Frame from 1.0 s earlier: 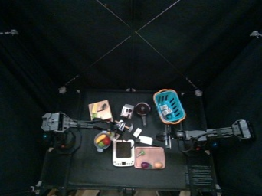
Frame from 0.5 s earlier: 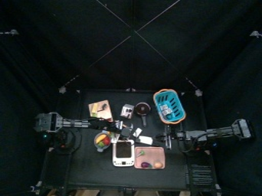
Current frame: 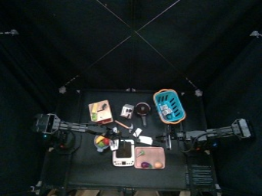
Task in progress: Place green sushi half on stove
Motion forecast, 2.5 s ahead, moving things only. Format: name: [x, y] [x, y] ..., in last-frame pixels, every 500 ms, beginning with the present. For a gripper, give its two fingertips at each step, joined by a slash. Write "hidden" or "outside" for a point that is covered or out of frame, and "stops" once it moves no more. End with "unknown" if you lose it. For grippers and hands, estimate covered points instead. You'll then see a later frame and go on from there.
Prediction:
white slotted spatula: [114, 142] [116, 143] [121, 148] [122, 148] stops
robot's left gripper: [122, 141]/[122, 148] [120, 139]/[124, 145] [120, 145]/[127, 148] [120, 147]/[128, 149] stops

